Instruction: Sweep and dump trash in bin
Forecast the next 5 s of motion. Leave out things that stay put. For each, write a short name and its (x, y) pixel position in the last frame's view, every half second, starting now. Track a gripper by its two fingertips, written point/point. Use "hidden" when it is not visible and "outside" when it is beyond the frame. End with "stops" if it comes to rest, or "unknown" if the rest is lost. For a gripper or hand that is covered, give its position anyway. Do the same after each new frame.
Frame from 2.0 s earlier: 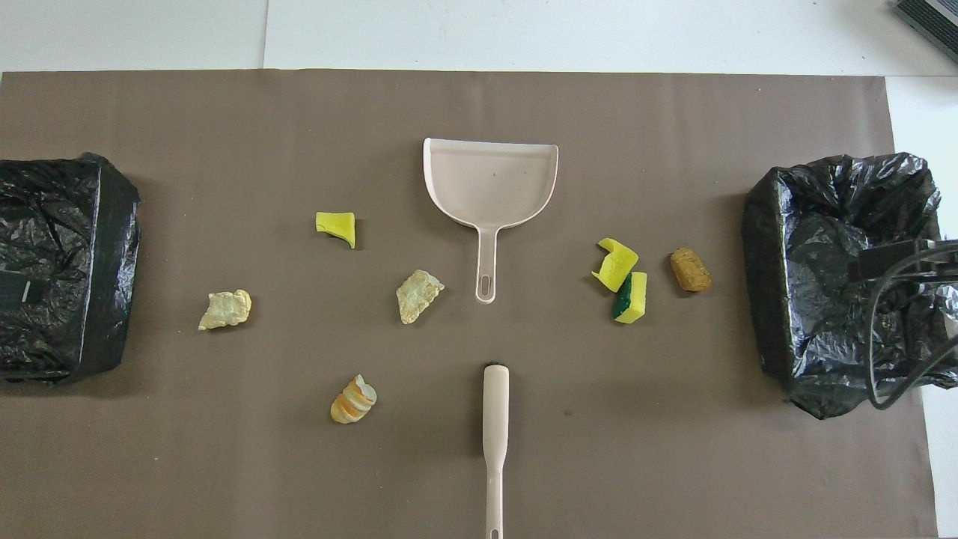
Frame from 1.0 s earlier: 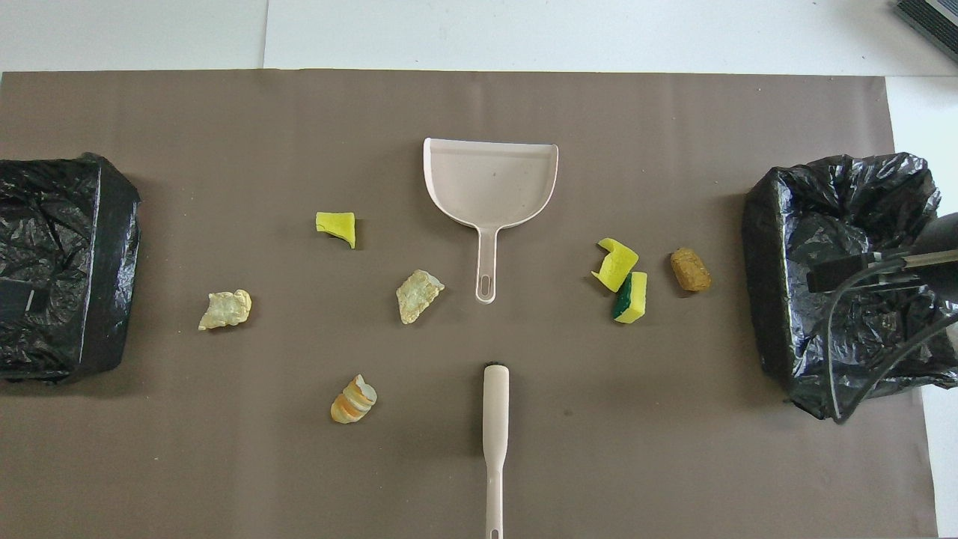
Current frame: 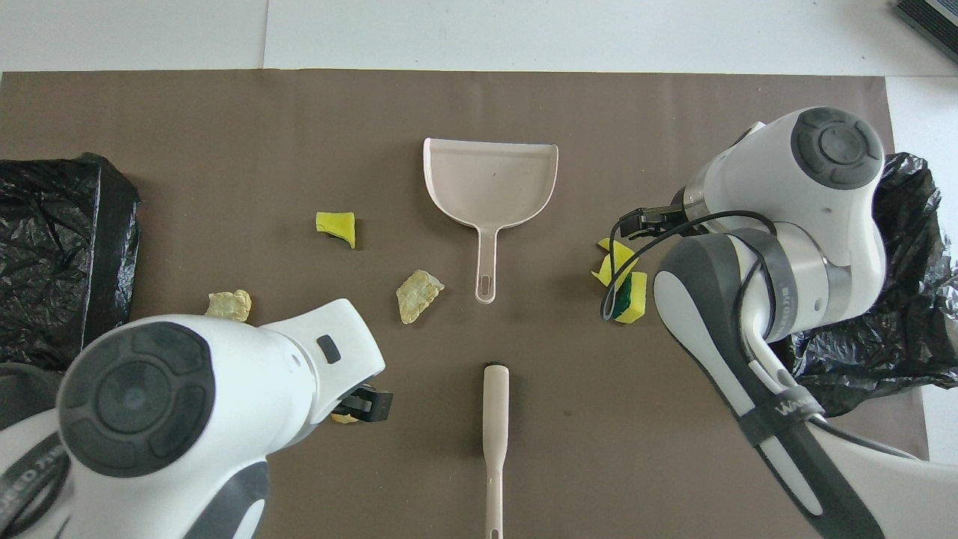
beige dustpan: (489, 201) (489, 201) (489, 201) (489, 201) (489, 201) (489, 201) (488, 200) (497, 208) (529, 248) (519, 287) (522, 303)
beige hand brush: (495, 454) (495, 454) (495, 454) (495, 454) (494, 454) (468, 447) (387, 412) (269, 350) (188, 323) (205, 330) (269, 318)
pale lumpy bread piece: (226, 310) (226, 310) (226, 310) (226, 310) (226, 310) (226, 310) (226, 310) (226, 310) (229, 311) (241, 315) (302, 305)
robot's left gripper: (367, 394)/(293, 375) (470, 456)/(404, 443) (526, 498)/(466, 488) (516, 506)/(467, 499) (501, 499)/(482, 497) (478, 486)/(462, 485) (405, 455)/(387, 455) (284, 385)/(265, 388) (183, 359)/(165, 363) (203, 370)/(186, 373) (281, 353)/(265, 353)
robot's right gripper: (690, 226)/(630, 231) (599, 247)/(545, 246) (543, 272)/(488, 269) (523, 275)/(469, 272) (512, 265)/(457, 262) (503, 266)/(464, 264) (497, 265)/(479, 263) (542, 260)/(524, 267) (617, 289)/(607, 306) (591, 312)/(586, 330) (611, 314)/(607, 332)

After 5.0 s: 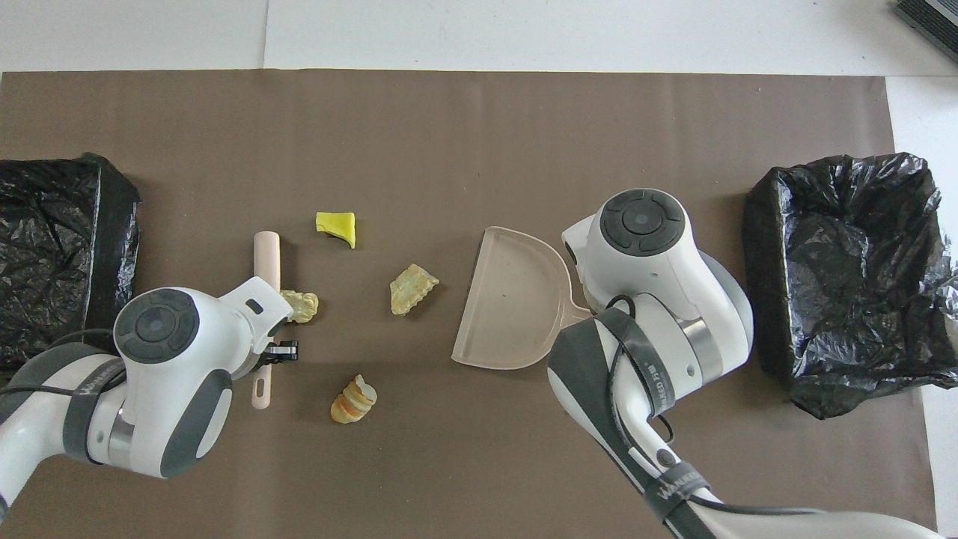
beige dustpan: (522, 302) (517, 307) (500, 310) (505, 309) (503, 307) (501, 307) (500, 311) (505, 314) (519, 311) (522, 308) (524, 303)
beige hand brush: (263, 319) (360, 300) (436, 319) (438, 358) (381, 404) (332, 445) (327, 457) (372, 419) (408, 380) (447, 384) (465, 382)
pale lumpy bread piece: (296, 307) (400, 276) (461, 271) (483, 299) (476, 307) (469, 315) (468, 321) (473, 324) (486, 320) (495, 318) (502, 314)
pale flat bread piece: (412, 287) (440, 286) (492, 279) (519, 290) (518, 290) (515, 290) (511, 294) (516, 296) (529, 293) (531, 286) (531, 280)
striped croissant piece: (353, 400) (353, 400) hidden hidden hidden (353, 400) (359, 395) (384, 375) (423, 341) (478, 345) (498, 345)
yellow-green sponge wedge: (337, 228) (398, 219) (457, 222) (452, 225) stops
robot's left gripper: (275, 354)/(259, 355) (371, 334)/(356, 334) (439, 356)/(424, 353) (445, 401)/(429, 397) (384, 444)/(366, 443) (343, 487)/(325, 494) (351, 499)/(335, 509) (413, 452)/(401, 464) (435, 391)/(422, 401) (460, 418)/(444, 419) (483, 415)/(467, 414)
robot's right gripper: (610, 313)/(606, 332) (603, 325)/(598, 343) (582, 335)/(576, 353) (599, 328)/(592, 346) (598, 327)/(591, 345) (587, 327)/(581, 345) (585, 326)/(580, 344) (588, 327)/(584, 345) (608, 323)/(603, 341) stops

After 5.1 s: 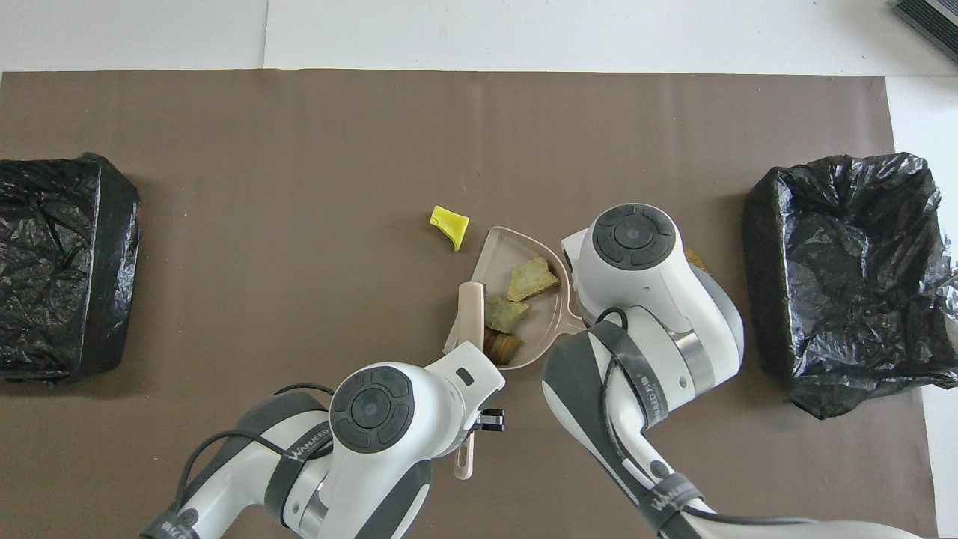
beige dustpan: (524, 302) (523, 291) (509, 288) (503, 288) (507, 295) (507, 300) (505, 302) (504, 302) (514, 286) (641, 248) (770, 214)
beige hand brush: (467, 380) (404, 328) (388, 281) (383, 256) (399, 269) (425, 294) (450, 321) (419, 338) (370, 367) (402, 411) (432, 454)
pale lumpy bread piece: (503, 313) (504, 298) (491, 294) (485, 295) (489, 302) (490, 309) (492, 315) (485, 310) (497, 291) (619, 254) (742, 222)
pale flat bread piece: (531, 279) (537, 269) (526, 266) (521, 268) (524, 275) (524, 280) (523, 285) (518, 285) (531, 265) (655, 224) (781, 189)
striped croissant piece: (500, 344) (493, 326) (479, 322) (474, 323) (478, 332) (478, 336) (475, 339) (470, 336) (483, 319) (603, 285) (726, 256)
yellow-green sponge wedge: (449, 226) (449, 226) (449, 226) (450, 227) (459, 236) (474, 249) (482, 251) (485, 260) (495, 247) (612, 209) (732, 176)
robot's left gripper: (476, 417)/(460, 416) (381, 348)/(366, 345) (366, 281)/(352, 276) (368, 289)/(355, 282) (378, 301)/(366, 292) (403, 337)/(391, 327) (435, 362)/(423, 352) (400, 372)/(387, 361) (360, 404)/(344, 399) (351, 416)/(334, 416) (443, 497)/(426, 499)
robot's right gripper: (605, 325)/(598, 343) (600, 331)/(589, 347) (581, 326)/(571, 342) (584, 329)/(574, 345) (588, 331)/(578, 348) (588, 341)/(578, 357) (577, 350)/(565, 365) (576, 351)/(564, 365) (590, 334)/(578, 350) (676, 275)/(665, 291) (873, 257)/(864, 276)

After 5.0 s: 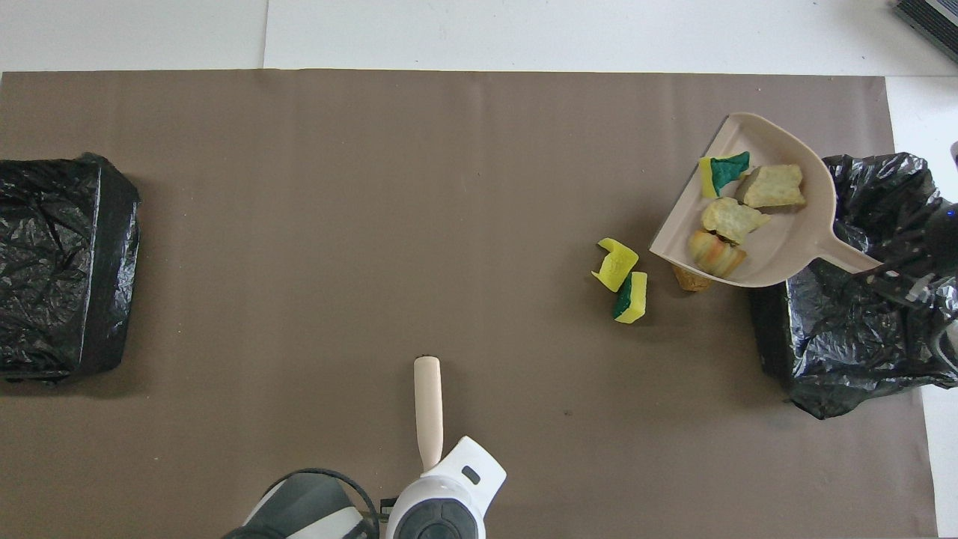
beige dustpan: (762, 211) (909, 263) (922, 302) (925, 297) (916, 259) (825, 208) (663, 180) (526, 182) (475, 201) (455, 213) (454, 214)
beige hand brush: (431, 452) (450, 482) stops
pale lumpy bread piece: (733, 219) (895, 279) (894, 318) (863, 360) (856, 358) (856, 358) hidden (856, 358) stops
pale flat bread piece: (772, 186) (931, 239) (909, 270) (843, 278) (848, 265) (849, 265) hidden (849, 265) stops
striped croissant piece: (717, 253) (884, 314) (907, 351) (834, 343) (819, 341) (819, 341) hidden (819, 341) stops
yellow-green sponge wedge: (723, 172) (879, 234) (855, 282) (811, 299) (811, 298) (811, 298) hidden (811, 298) stops
robot's left gripper: (439, 491)/(422, 493) (463, 532)/(446, 533) (471, 524)/(444, 526) (462, 443)/(398, 441) (341, 331)/(265, 317) (213, 285)/(123, 272) (163, 267)/(70, 259) (80, 243)/outside (89, 247)/outside (75, 246)/outside (145, 222)/(55, 202)
robot's right gripper: (857, 256)/(848, 274) outside outside outside outside outside (740, 246)/(721, 262) (537, 266)/(517, 269) (458, 274)/(440, 272) (474, 299)/(419, 291) (506, 418)/(439, 416)

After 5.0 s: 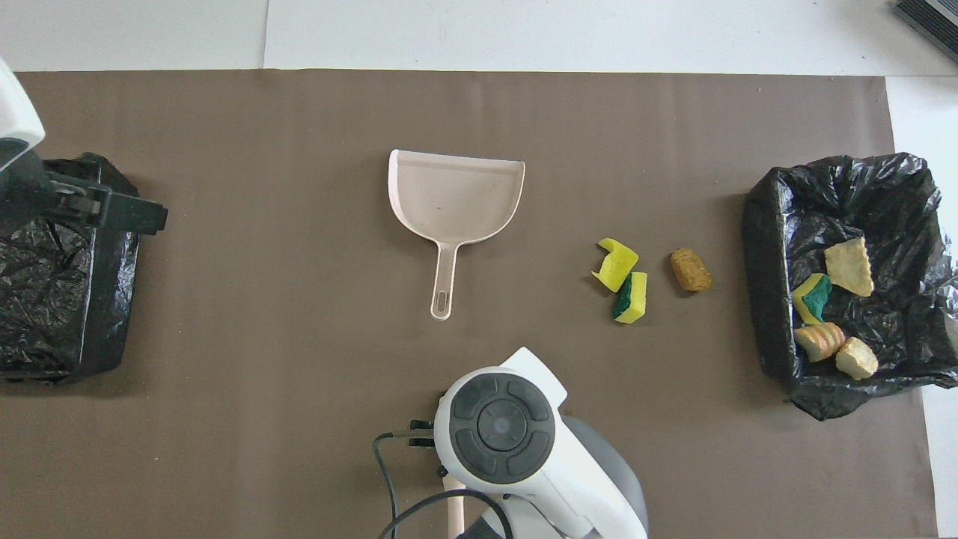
beige dustpan: (454, 214) (454, 214) (454, 214) (454, 214) (454, 214) (454, 214) (452, 215) (450, 220) (450, 237) (452, 255) (456, 267)
beige hand brush: (454, 484) (454, 484) (454, 484) (454, 484) (454, 484) (452, 484) (500, 473) (582, 424) (669, 348) (723, 305) (705, 314)
brown nugget: (690, 269) (690, 269) (690, 269) (690, 269) (690, 269) (690, 269) (690, 269) (690, 269) (690, 269) (690, 269) (665, 275)
robot's left gripper: (157, 217)/(68, 196) (330, 200)/(263, 174) (443, 239)/(385, 221) (461, 270)/(407, 254) (470, 278)/(417, 268) (459, 282)/(431, 277) (452, 283)/(434, 280) (426, 289)/(407, 283) (399, 296)/(386, 281) (383, 301)/(374, 284) (381, 307)/(373, 290)
robot's right gripper: (504, 433)/(437, 432) (497, 536)/(433, 538) outside outside outside outside (516, 534)/(500, 536) (598, 477)/(581, 478) (680, 388)/(663, 390) (774, 340)/(757, 345) (732, 360)/(716, 363)

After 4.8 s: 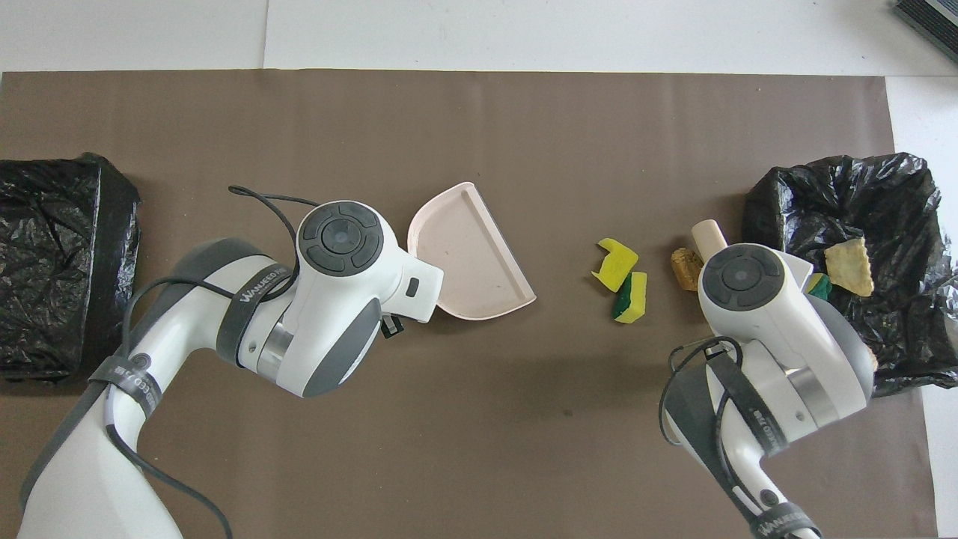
beige dustpan: (454, 260) (458, 274) (461, 285) (462, 286) (464, 289) (465, 293) (465, 293) (465, 293) (465, 293) (465, 293) (436, 282)
beige hand brush: (738, 302) (671, 326) (632, 342) (640, 349) (573, 370) (528, 362) (603, 317) (567, 316) (531, 333) (563, 339) (561, 384)
notched yellow sponge piece: (615, 264) (591, 266) (570, 268) (560, 266) (551, 263) (545, 259) (543, 260) (525, 269) (482, 288) (487, 288) (463, 279)
yellow-green sponge block: (630, 296) (606, 305) (583, 317) (566, 335) (550, 339) (522, 324) (519, 320) (519, 320) (486, 330) (497, 328) (469, 321)
brown nugget: (690, 269) (639, 282) (599, 292) (585, 296) (546, 300) (493, 295) (495, 295) (494, 295) (455, 306) (452, 306) (422, 294)
robot's left gripper: (383, 306)/(374, 288) (381, 311)/(374, 293) (382, 321)/(376, 302) (383, 319)/(377, 301) (389, 325)/(383, 307) (388, 328)/(382, 309) (388, 328)/(382, 309) (388, 328)/(382, 309) (388, 328)/(382, 309) (387, 328)/(382, 309) (363, 314)/(359, 295)
robot's right gripper: (764, 347)/(747, 351) (685, 376)/(669, 377) (629, 390)/(613, 390) (660, 396)/(644, 397) (579, 419)/(564, 418) (531, 413)/(516, 412) (631, 357)/(615, 359) (601, 352)/(587, 359) (553, 381)/(539, 387) (606, 389)/(590, 394) (578, 443)/(561, 444)

